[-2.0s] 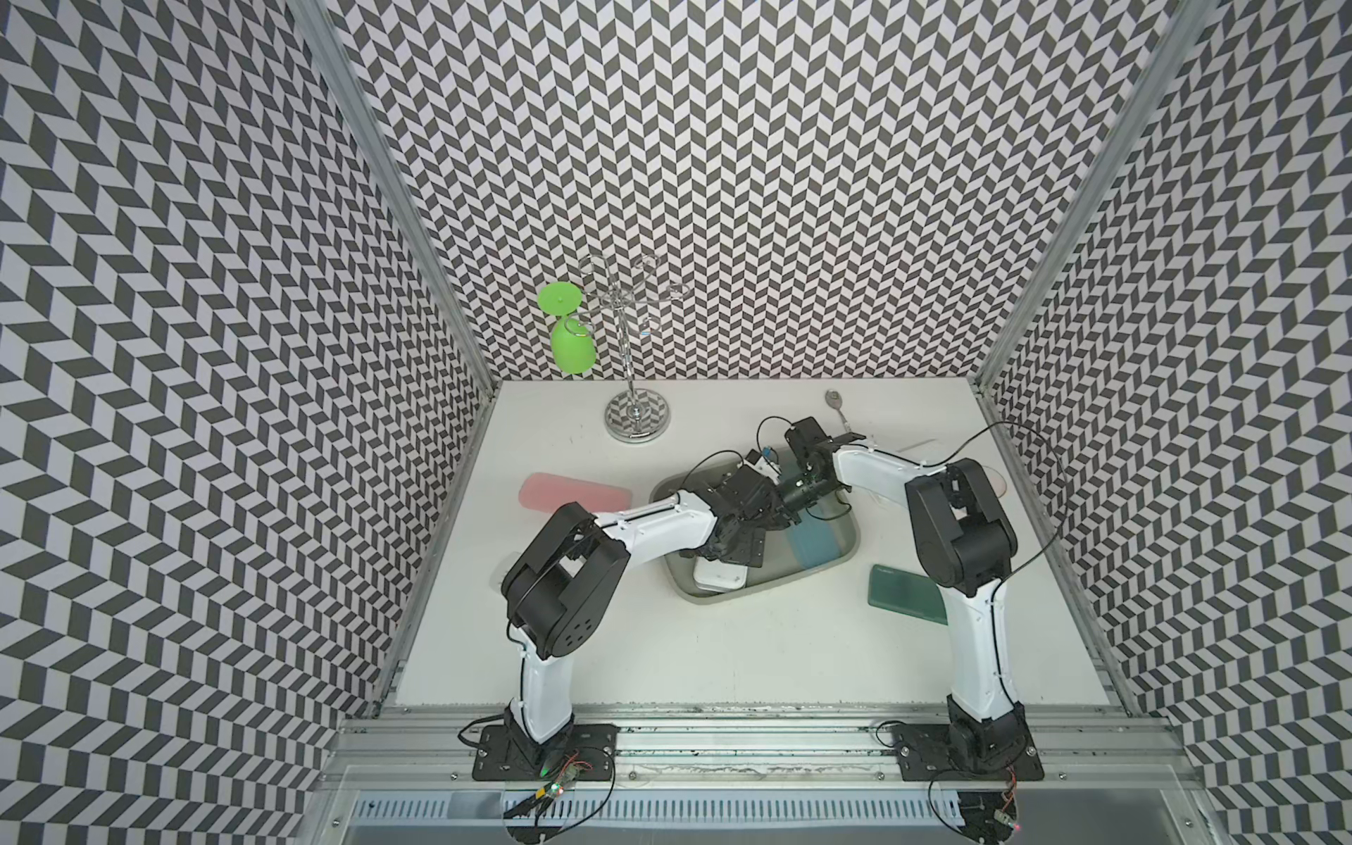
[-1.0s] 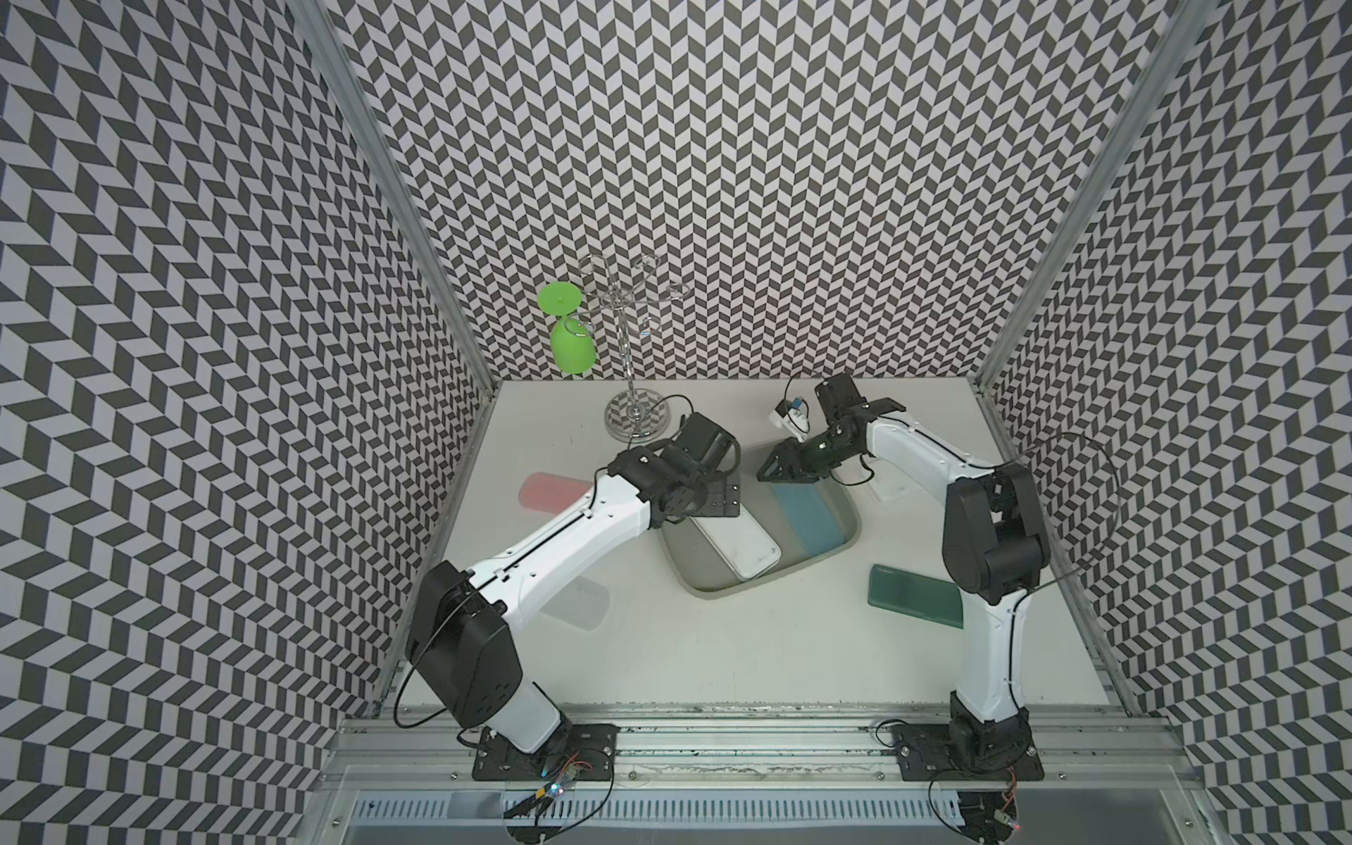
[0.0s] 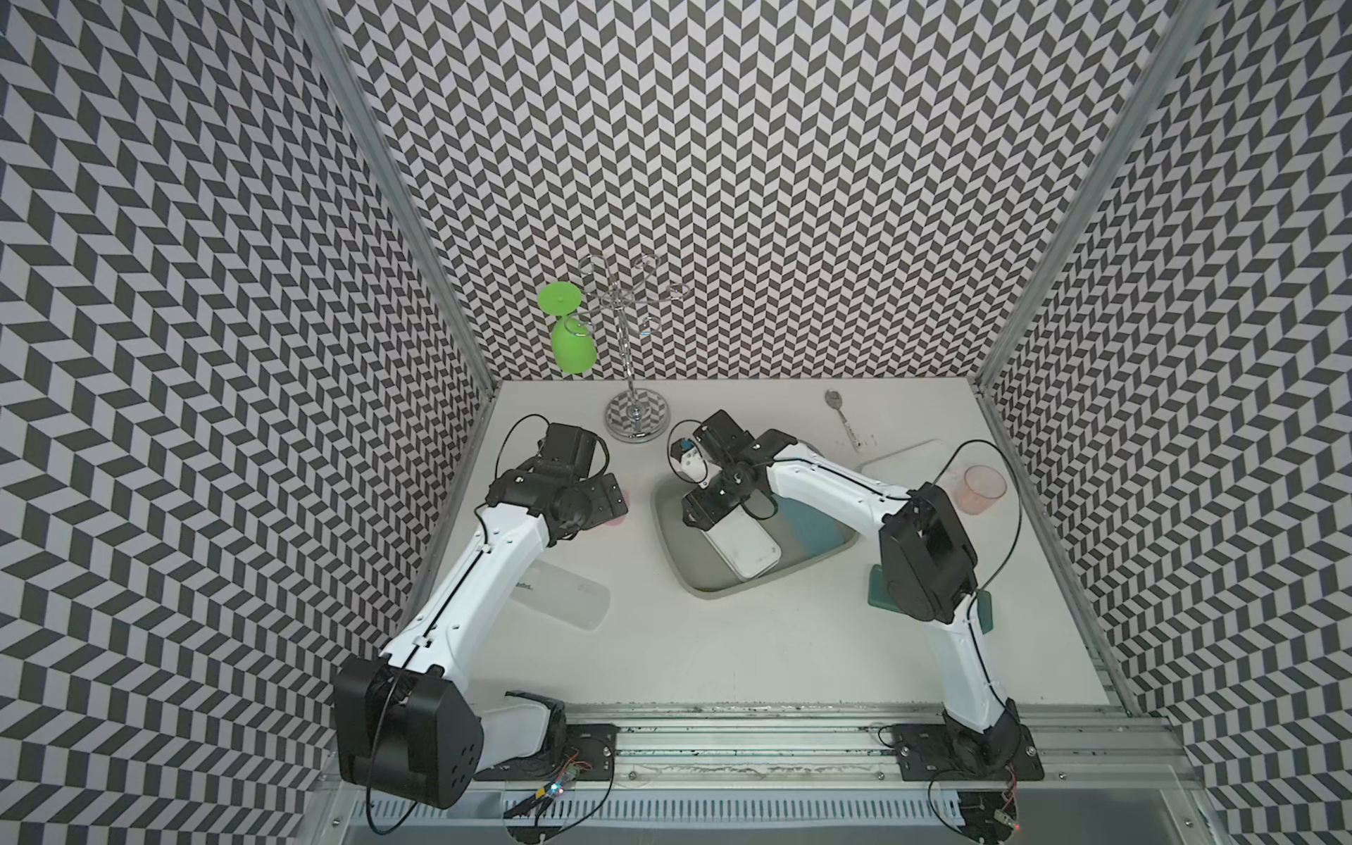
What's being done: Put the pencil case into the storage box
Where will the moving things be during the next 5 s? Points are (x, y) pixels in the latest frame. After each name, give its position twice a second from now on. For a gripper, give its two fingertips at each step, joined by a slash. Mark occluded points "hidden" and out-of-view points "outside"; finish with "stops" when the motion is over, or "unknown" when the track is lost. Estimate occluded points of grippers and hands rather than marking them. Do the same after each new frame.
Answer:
white pencil case: (737, 532) (750, 530) (768, 525) stops
robot's left gripper: (557, 524)/(611, 502) (556, 531)/(610, 509) (554, 536)/(607, 513) (548, 546)/(598, 516) (532, 616)/(572, 570) (542, 618)/(577, 572) (542, 619)/(574, 575) (541, 613)/(571, 576) (540, 611)/(572, 576) (528, 602)/(569, 560) (534, 610)/(572, 573)
robot's right gripper: (686, 521)/(706, 505) (682, 536)/(696, 526) (711, 530)/(725, 521) (709, 526)/(731, 513) (709, 526)/(731, 513) (713, 529)/(735, 516) (717, 529)/(739, 516) (723, 519)/(746, 506) stops

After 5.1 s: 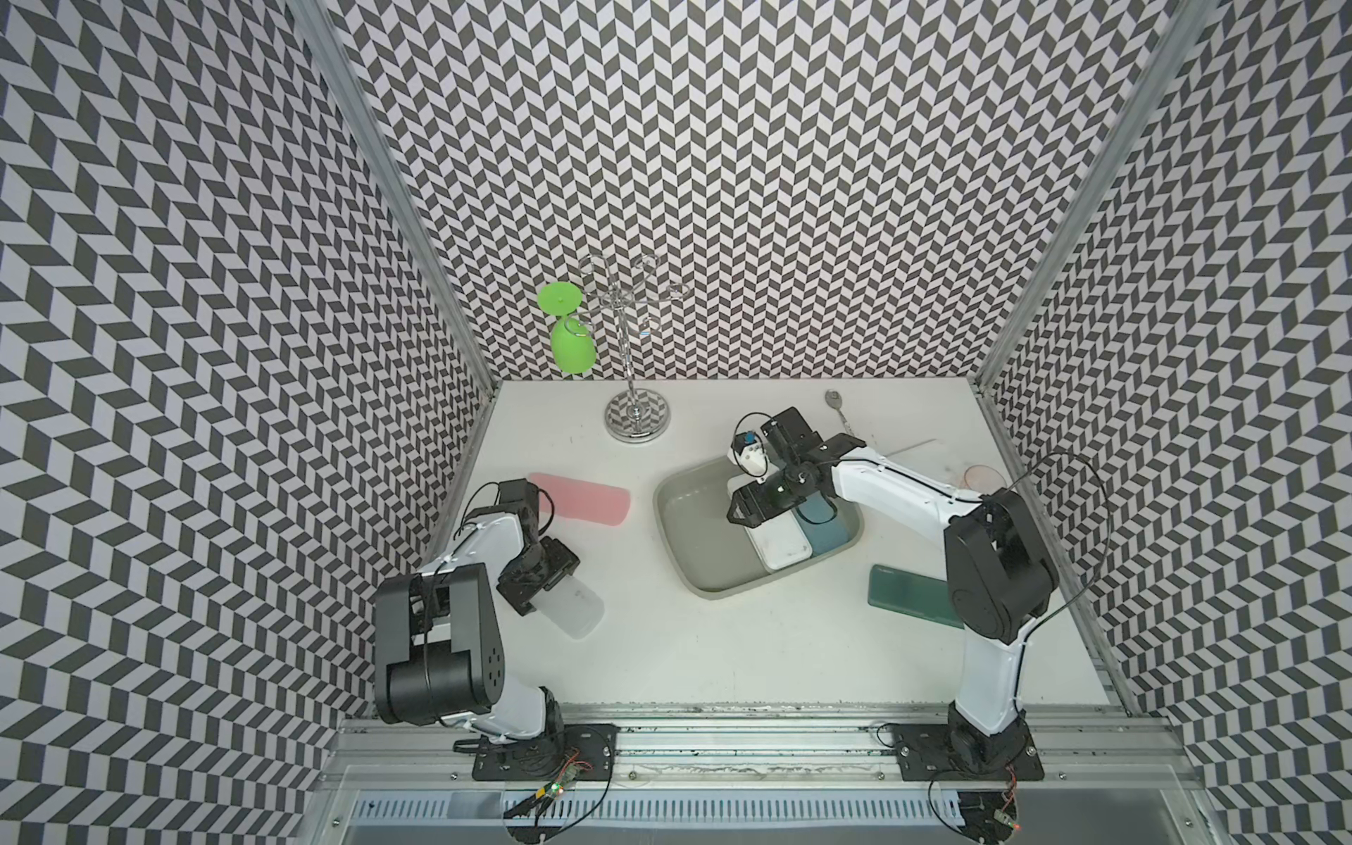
translucent pencil case: (558, 596) (560, 560) (632, 496) (719, 525) stops
robot's left gripper: (536, 607)/(569, 576) (536, 570)/(571, 542) (614, 497)/(651, 477) (700, 526)/(738, 511) (702, 531)/(740, 515) (706, 524)/(752, 507) (709, 522)/(756, 505) (720, 514)/(767, 498) (691, 470)/(740, 453) (560, 506)/(598, 470) (561, 509)/(594, 474)
robot's right gripper: (730, 518)/(753, 506) (735, 515)/(759, 505) (781, 474)/(807, 470) (806, 480)/(832, 480) (810, 477)/(835, 477) (810, 477)/(836, 477) (814, 474)/(839, 475) (825, 474)/(852, 476) (842, 471)/(869, 474) stops

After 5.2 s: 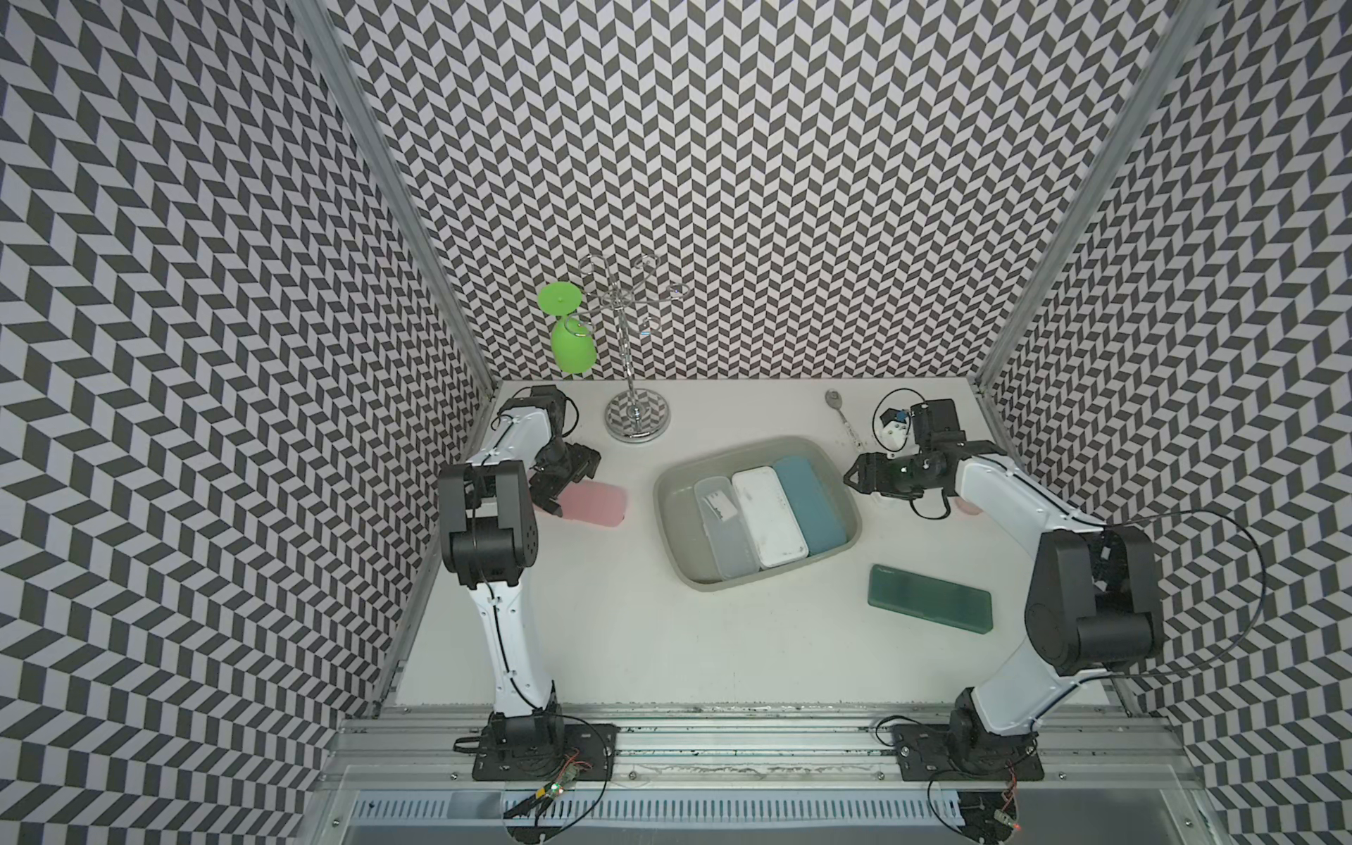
pink pencil case: (575, 499) (575, 499) (577, 501) (577, 503) (577, 505) (576, 505) (575, 503) (592, 491) (660, 481) (710, 495) (722, 516)
robot's left gripper: (560, 514)/(591, 478) (560, 511)/(590, 475) (556, 505)/(588, 468) (560, 519)/(591, 483) (561, 524)/(593, 488) (562, 524)/(594, 491) (559, 521)/(592, 497) (574, 494)/(612, 477) (639, 487)/(681, 474) (696, 500)/(738, 490) (703, 517)/(744, 508)
robot's right gripper: (845, 479)/(872, 484) (853, 469)/(882, 474) (889, 448)/(923, 459) (887, 456)/(921, 467) (886, 458)/(919, 470) (885, 463)/(918, 474) stops

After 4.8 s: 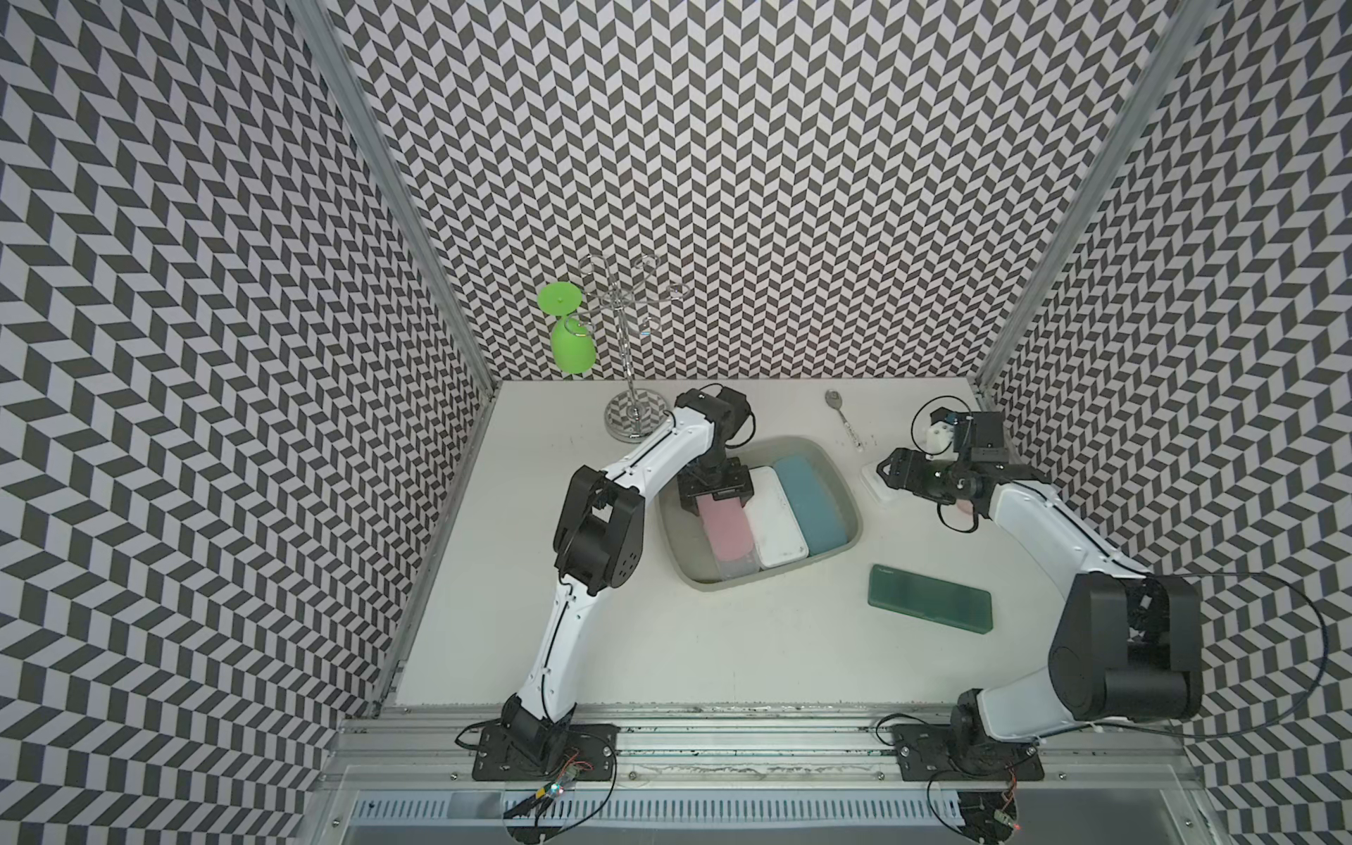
robot's left gripper: (701, 513)/(743, 504) (709, 529)/(752, 521) (705, 520)/(754, 512) (695, 522)/(746, 516) (689, 485)/(741, 477) (672, 489)/(724, 481) (658, 498)/(708, 489) (650, 499)/(700, 489) (650, 499)/(700, 489) (653, 504)/(703, 493) (660, 493)/(710, 483)
robot's right gripper: (878, 468)/(910, 479) (880, 469)/(912, 480) (882, 469)/(913, 480) (883, 448)/(927, 467) (879, 449)/(922, 470) (884, 453)/(928, 474) (882, 458)/(925, 483) (877, 475)/(920, 501) (871, 472)/(910, 494) (897, 497)/(948, 509) (892, 462)/(942, 472)

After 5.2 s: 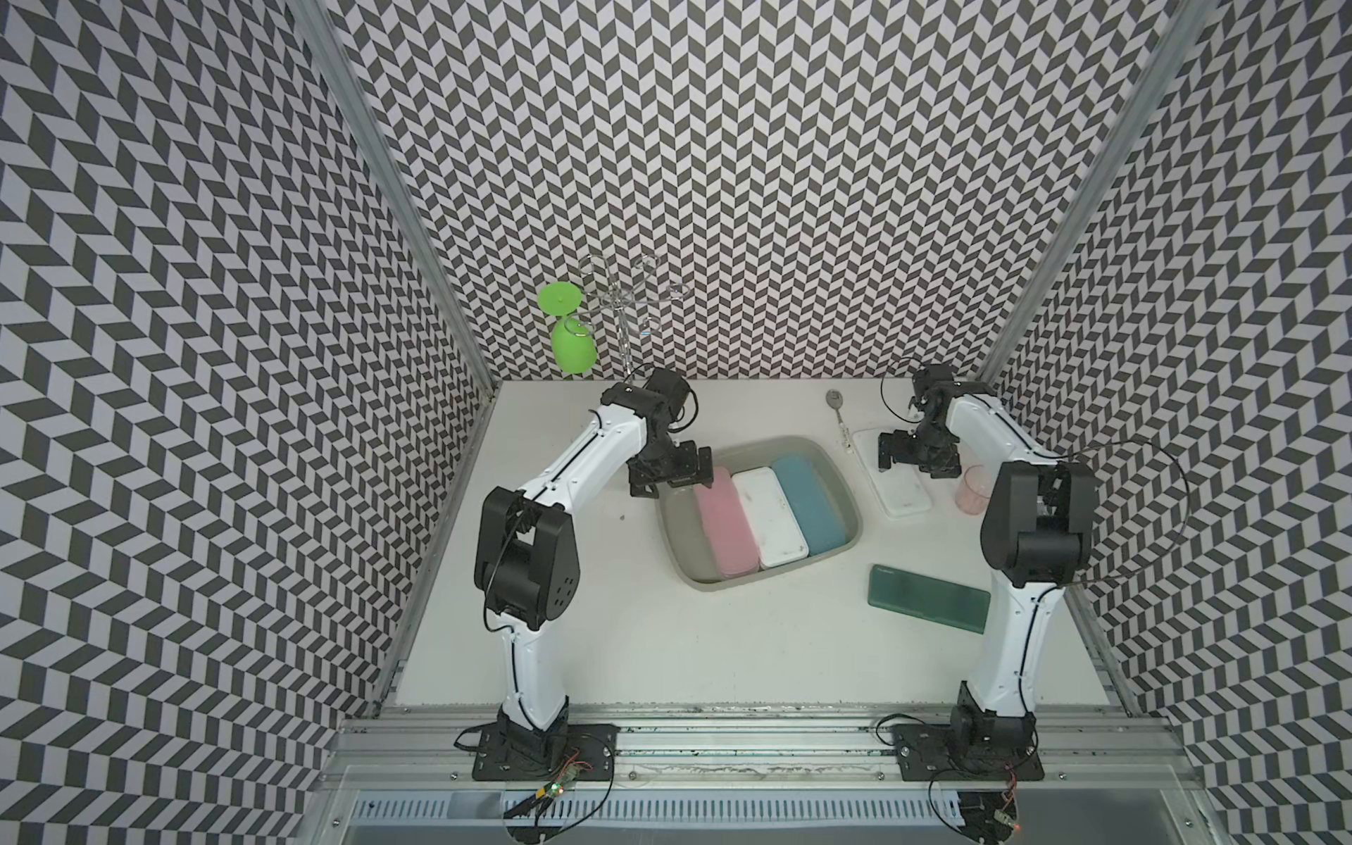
robot's left gripper: (659, 495)/(710, 485) (658, 497)/(709, 488) (661, 500)/(712, 492) (669, 504)/(720, 497) (670, 508)/(721, 501) stops
robot's right gripper: (881, 469)/(931, 475) (871, 478)/(919, 481) (860, 472)/(905, 477) (861, 476)/(900, 481) (866, 468)/(898, 474) (876, 473)/(924, 481) (851, 469)/(899, 469) stops

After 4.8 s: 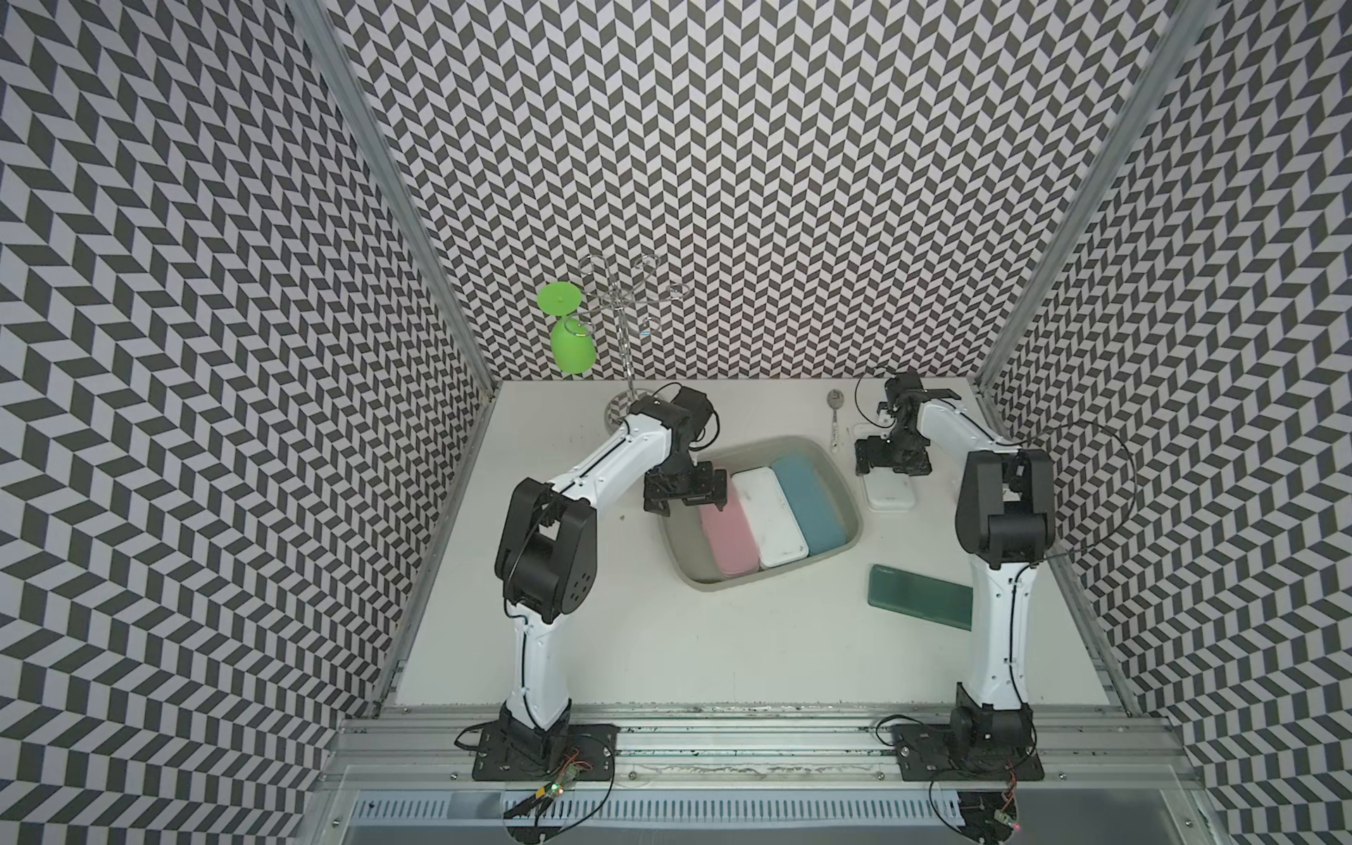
white pencil case: (887, 465) (887, 452) (818, 463) (784, 484) (775, 501) (775, 505) (773, 498) (775, 483) (777, 478) (779, 494) (773, 504)
robot's left gripper: (671, 513)/(722, 508) (672, 513)/(722, 508) (670, 512)/(721, 507) (646, 511)/(697, 503) stops
robot's right gripper: (860, 472)/(903, 474) (858, 456)/(902, 461) (769, 468)/(812, 464) (760, 495)/(804, 490) (752, 504)/(797, 498) (750, 519)/(794, 513) (747, 502)/(791, 496) (747, 485)/(793, 479) (750, 474)/(797, 469) (757, 517)/(803, 510) (751, 474)/(797, 467)

